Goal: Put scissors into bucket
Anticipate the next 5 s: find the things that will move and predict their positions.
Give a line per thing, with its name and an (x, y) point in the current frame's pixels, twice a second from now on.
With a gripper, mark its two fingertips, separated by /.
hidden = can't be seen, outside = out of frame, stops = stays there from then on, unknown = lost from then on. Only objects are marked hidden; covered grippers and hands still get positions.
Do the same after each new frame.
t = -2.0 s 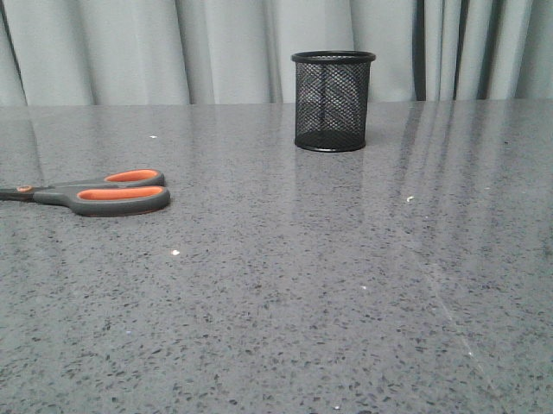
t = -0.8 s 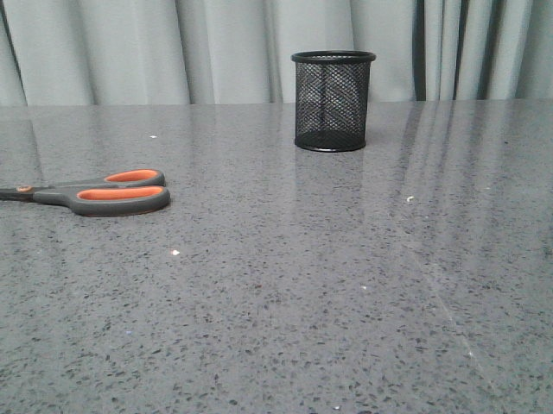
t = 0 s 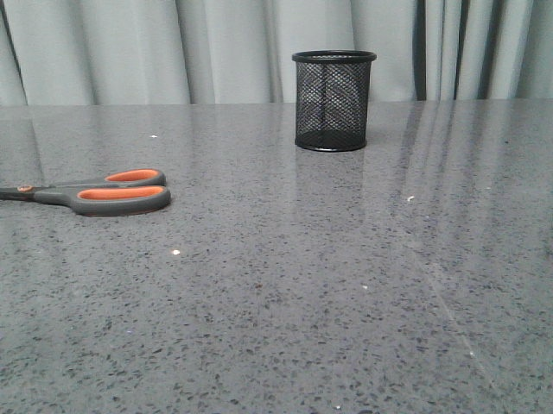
grey and orange scissors: (76, 193) (76, 193) (76, 193) (76, 193) (76, 193) (76, 193) (76, 193) (76, 193) (76, 194) (76, 168) (69, 41)
robot's left gripper: outside outside outside outside outside (29, 160)/outside (44, 174)/(7, 195) (45, 182)/(9, 202) (39, 186)/(22, 196) (38, 165)/(21, 175) (20, 45)/(5, 56)

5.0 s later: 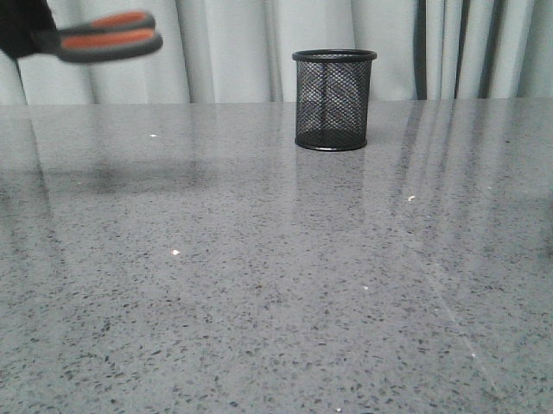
grey and orange scissors: (69, 41) hidden hidden hidden hidden hidden hidden hidden (373, 5) (379, 29) (365, 48)
robot's left gripper: (20, 45)/(5, 56) outside outside outside outside outside outside outside stops

